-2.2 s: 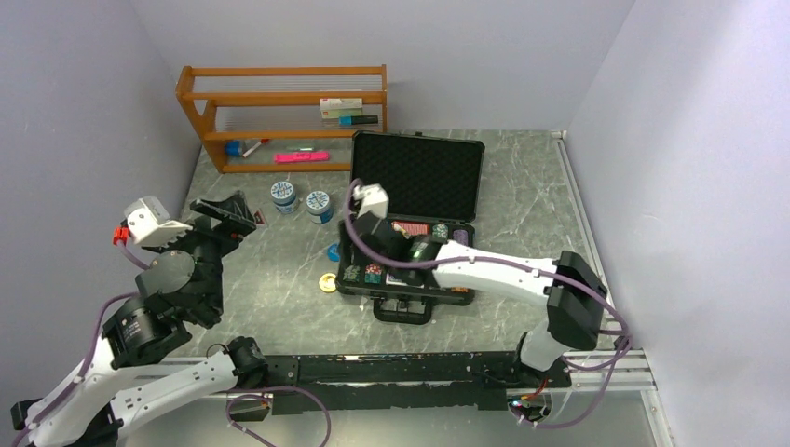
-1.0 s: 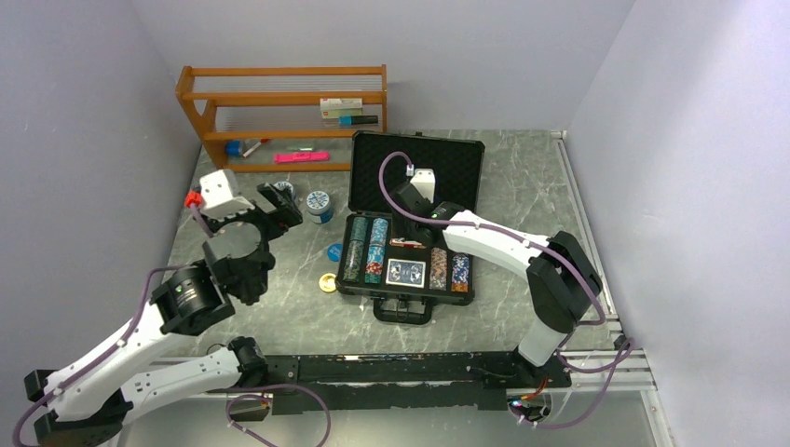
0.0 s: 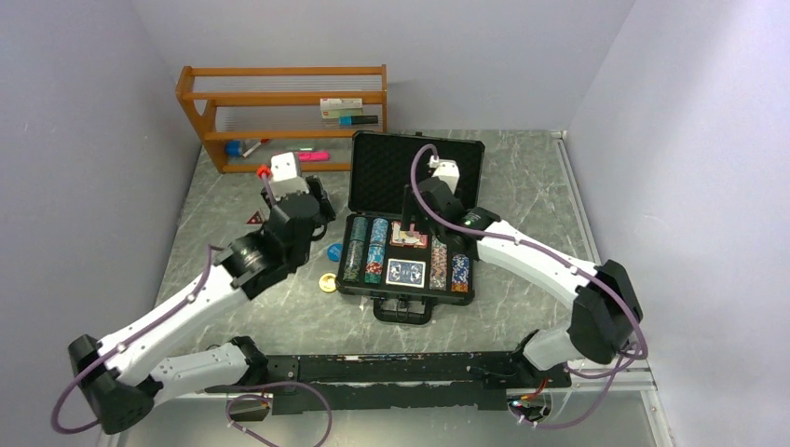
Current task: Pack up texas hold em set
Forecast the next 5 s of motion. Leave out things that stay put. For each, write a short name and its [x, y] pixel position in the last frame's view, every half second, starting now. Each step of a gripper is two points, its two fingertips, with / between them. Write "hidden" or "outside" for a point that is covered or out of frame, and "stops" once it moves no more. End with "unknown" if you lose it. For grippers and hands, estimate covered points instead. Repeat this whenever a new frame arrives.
robot's left gripper: [299, 197]/[323, 191] [285, 220]/[311, 207] [256, 235]/[280, 216] [242, 227]/[267, 212] [237, 226]/[266, 214] [240, 223]/[265, 211] [241, 229]/[264, 217] [240, 228]/[263, 217] [244, 225]/[263, 217] [258, 227]/[277, 218] [308, 215]/[330, 209]
robot's right gripper: [406, 217]/[435, 218] [423, 219]/[452, 223] [422, 223]/[449, 226] [413, 225]/[439, 227] [411, 229]/[436, 231] [411, 232]/[436, 233] [412, 234]/[436, 236] [413, 236]/[437, 238] [413, 236]/[437, 238] [412, 233]/[436, 235] [428, 218]/[454, 221]

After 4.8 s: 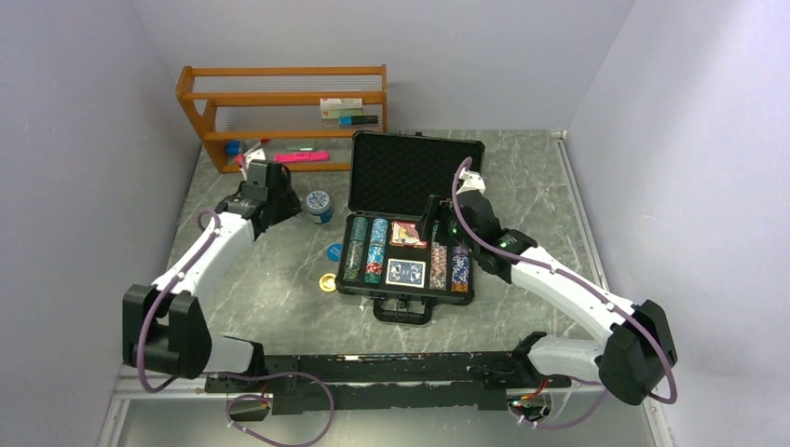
robot's left gripper: [275, 216]/[296, 207] [353, 232]/[375, 231] [397, 268]/[419, 271] [393, 269]/[416, 271] [390, 264]/[423, 268] [372, 251]/[397, 252] [312, 265]/[338, 261] [314, 283]/[334, 282] [314, 282]/[326, 281] [311, 295]/[331, 294] [310, 287]/[330, 288]
robot's right gripper: [418, 225]/[442, 227] [452, 204]/[478, 211] [470, 202]/[496, 212] [471, 202]/[497, 213] [468, 204]/[493, 213] [468, 209]/[488, 217] [466, 213]/[481, 218] [462, 212]/[474, 217] [463, 211]/[475, 216] stops

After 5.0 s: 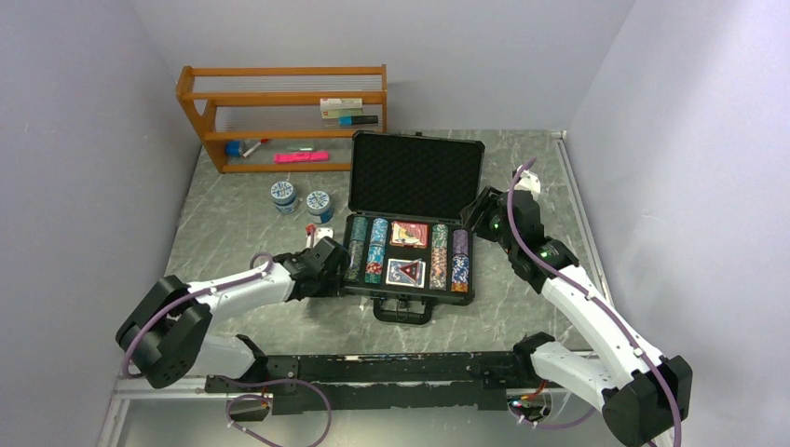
robot's left gripper: [310, 287]/[330, 288] [306, 283]/[329, 282] [303, 281]/[328, 280] [308, 277]/[326, 274] [307, 268]/[327, 265] [306, 271]/[326, 267] [305, 275]/[322, 272] [306, 262]/[323, 260] [353, 261]/[369, 263] [393, 265]/[409, 269] [400, 266]/[417, 271]

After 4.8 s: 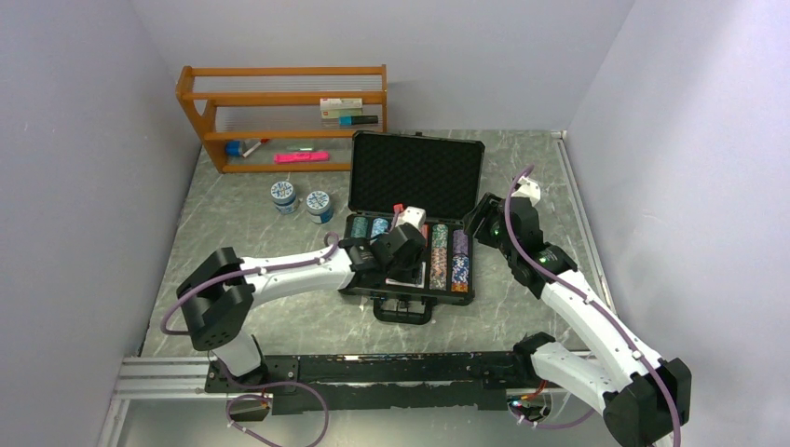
blue round button: hidden hidden [336, 252] [336, 252] [335, 252] [333, 256] [314, 274] [304, 281] stops
robot's left gripper: [401, 266]/[418, 270] [392, 261]/[423, 270] [332, 215]/[360, 212] [313, 230]/[325, 227] [334, 233]/[339, 231] [343, 239]/[344, 239] [326, 269]/[328, 268] [303, 267]/[313, 264] [284, 275]/[305, 267] [289, 283]/[310, 277] [289, 282]/[309, 277]
robot's right gripper: [466, 217]/[484, 224] [466, 217]/[485, 224] [463, 218]/[481, 224] [453, 223]/[470, 230] [451, 223]/[467, 230] [457, 217]/[475, 225] [459, 216]/[477, 223] stops

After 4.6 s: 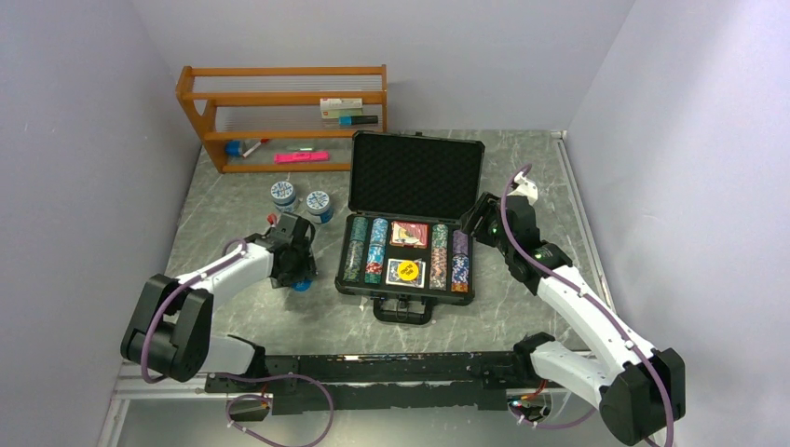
blue round button: [301, 283] [301, 283] [300, 283] [324, 271] [366, 253] [408, 235] stops
robot's left gripper: [288, 283]/[310, 277] [289, 282]/[309, 278] [292, 280]/[309, 276] [296, 262]/[313, 258] [356, 233]/[372, 232] [404, 227]/[420, 229] [401, 232]/[418, 235] [402, 228]/[419, 231] [396, 224]/[425, 228] [376, 217]/[407, 221] [338, 213]/[371, 214]
robot's right gripper: [464, 217]/[482, 225] [464, 217]/[483, 225] [464, 217]/[483, 224] [464, 217]/[483, 224] [465, 216]/[484, 223] [470, 216]/[490, 224] [471, 216]/[490, 224] [471, 216]/[491, 224] [471, 216]/[491, 224] [468, 216]/[487, 225] [470, 199]/[491, 207]

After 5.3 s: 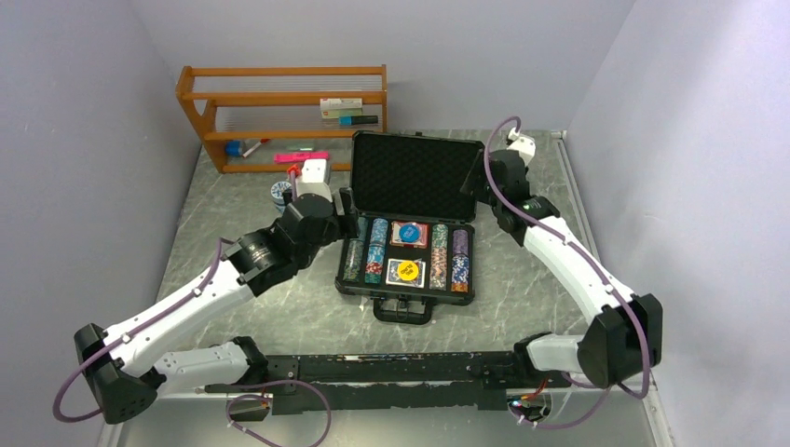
black poker case: [410, 222] [410, 222] [410, 222] [410, 223] [410, 226] [415, 233] [421, 240] [421, 241] [421, 238] [421, 234] [421, 230]
robot's left gripper: [321, 211]/[355, 211] [310, 214]/[344, 211] [311, 214]/[344, 211] [316, 217]/[348, 215] [322, 220]/[354, 220] [326, 191]/[359, 190] [389, 151]/[418, 152] [403, 146]/[429, 148] [401, 148]/[425, 152] [381, 217]/[403, 219] [362, 203]/[387, 204]
robot's right gripper: [469, 179]/[493, 188] [462, 167]/[487, 174] [473, 157]/[489, 161] [479, 156]/[484, 158] [485, 162]/[486, 162] [498, 192]/[499, 192] [502, 200]/[503, 200] [501, 202]/[502, 202] [480, 204]/[504, 209] [476, 182]/[503, 184] [458, 164]/[482, 171]

